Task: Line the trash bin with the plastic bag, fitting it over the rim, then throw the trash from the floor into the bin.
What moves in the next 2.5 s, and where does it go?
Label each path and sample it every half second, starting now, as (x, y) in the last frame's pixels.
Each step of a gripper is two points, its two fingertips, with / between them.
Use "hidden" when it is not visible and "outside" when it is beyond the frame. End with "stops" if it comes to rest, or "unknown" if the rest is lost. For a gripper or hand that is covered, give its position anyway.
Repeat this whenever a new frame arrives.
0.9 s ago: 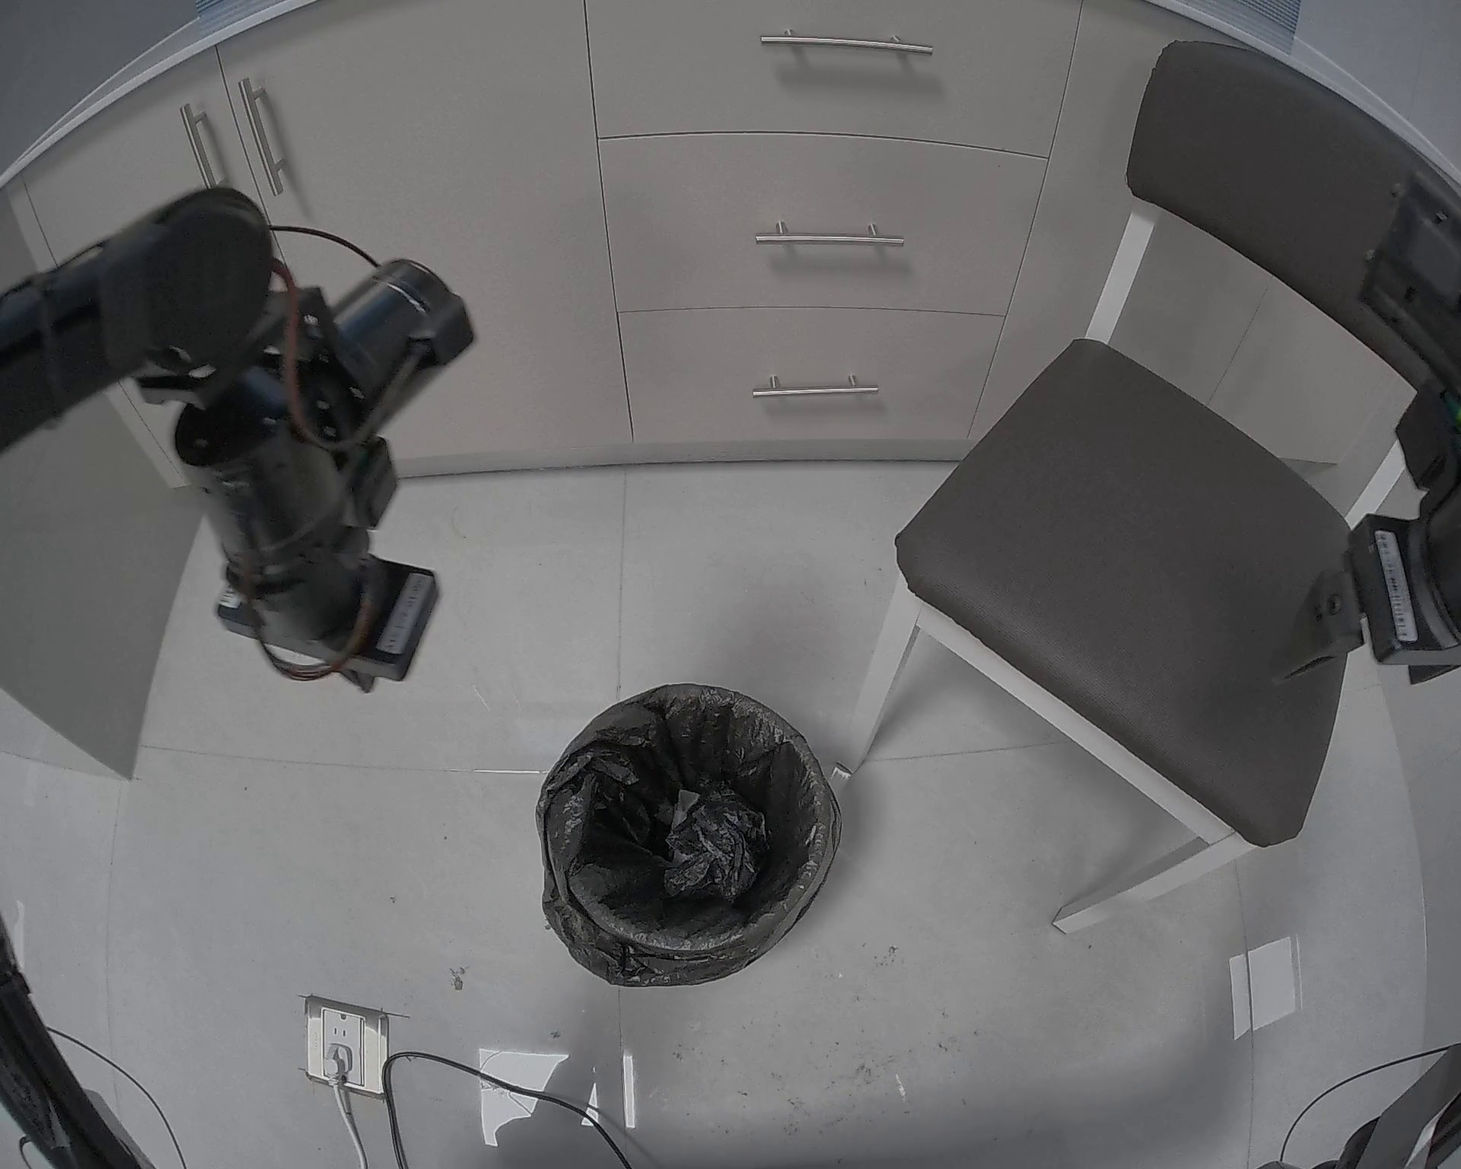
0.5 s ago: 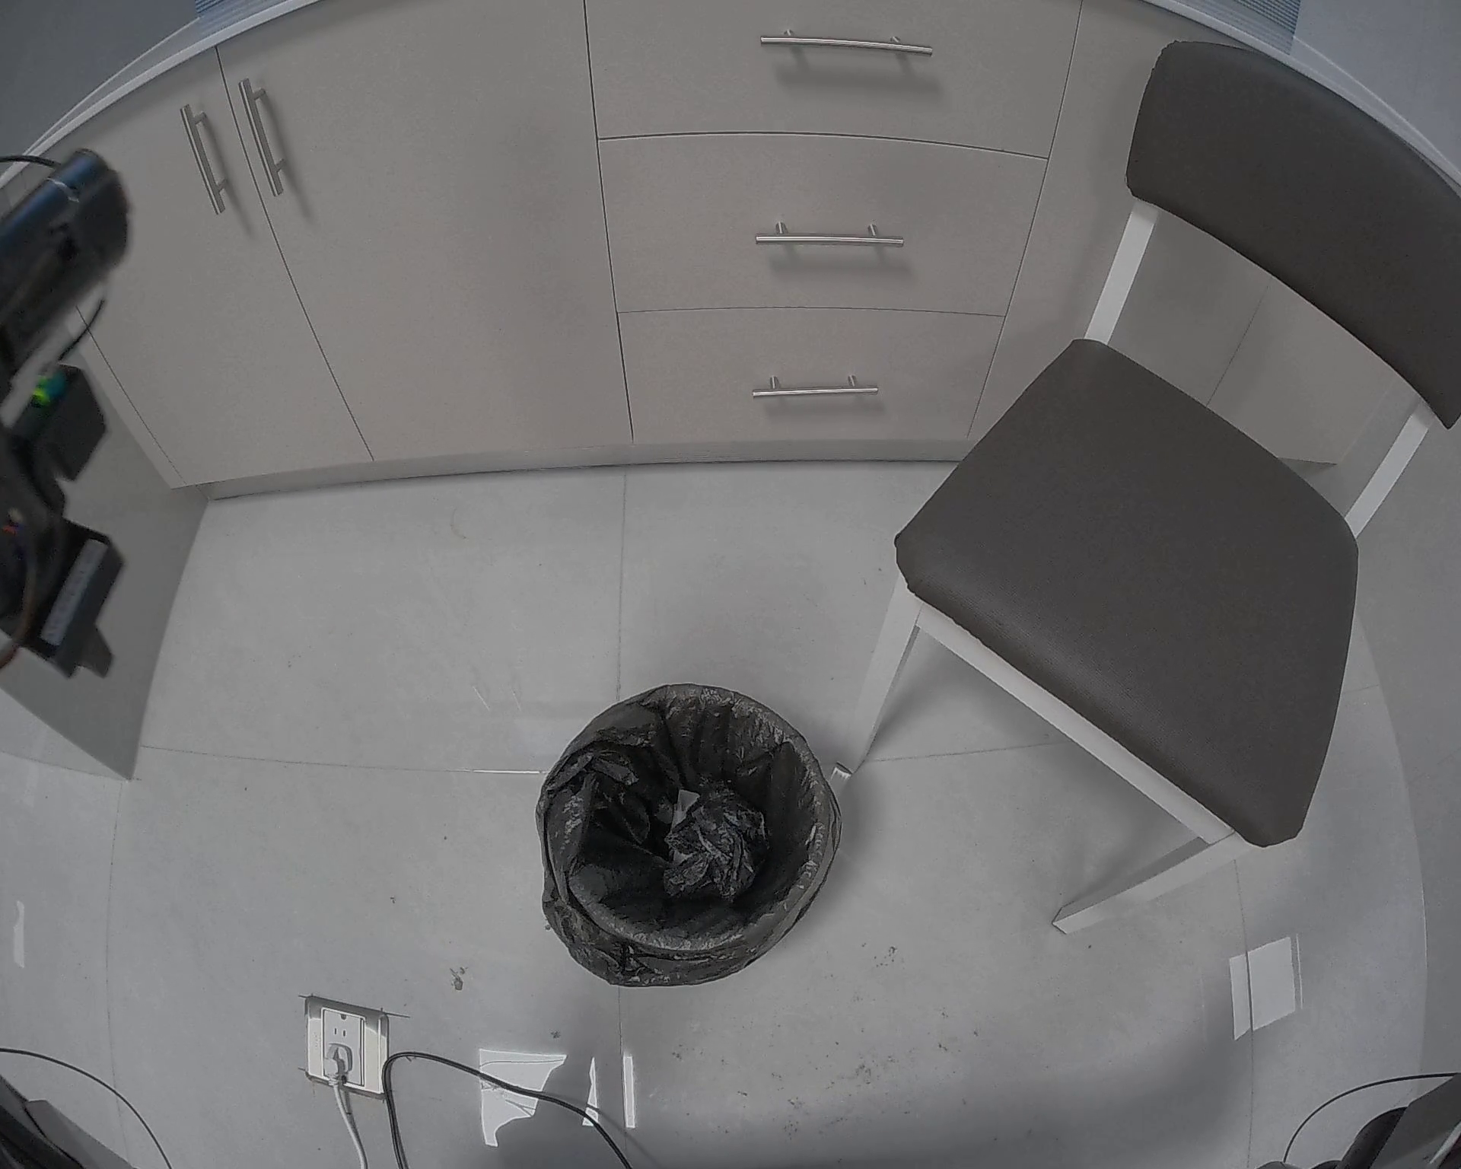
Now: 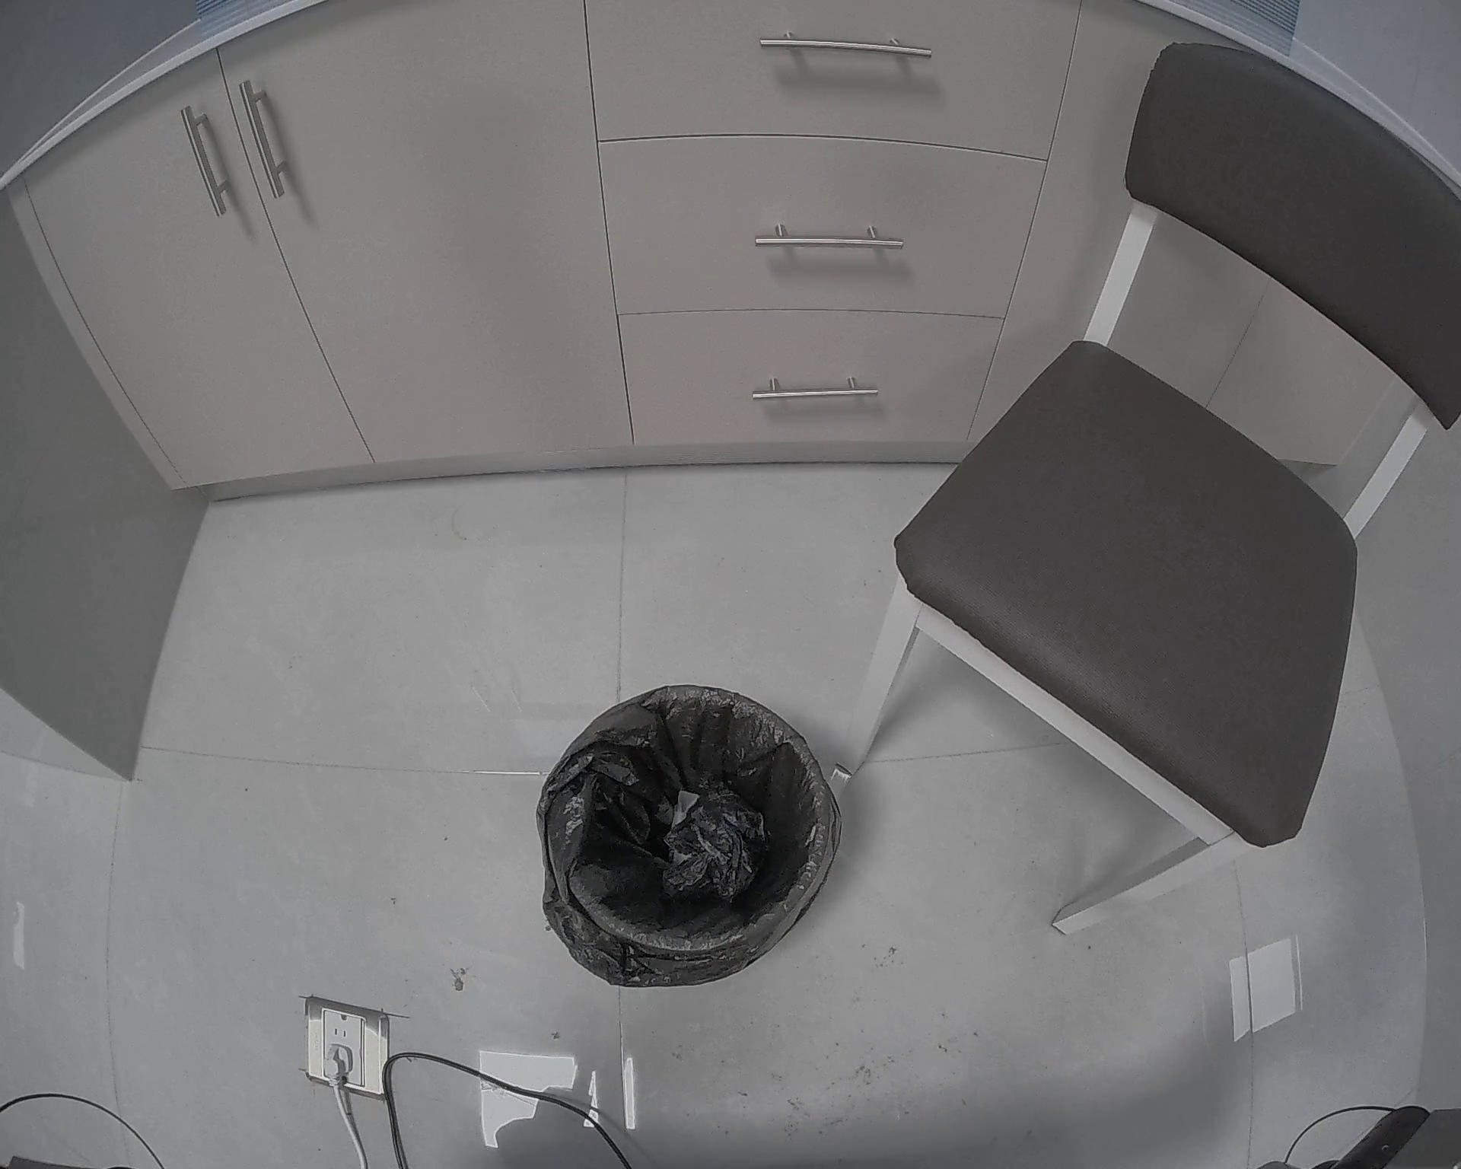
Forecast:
robot's left gripper: outside outside outside (18, 968)/(22, 969) (98, 998)/(102, 1000) (114, 1007)/(118, 1009)
robot's right gripper: outside outside outside outside outside (1415, 958)/outside

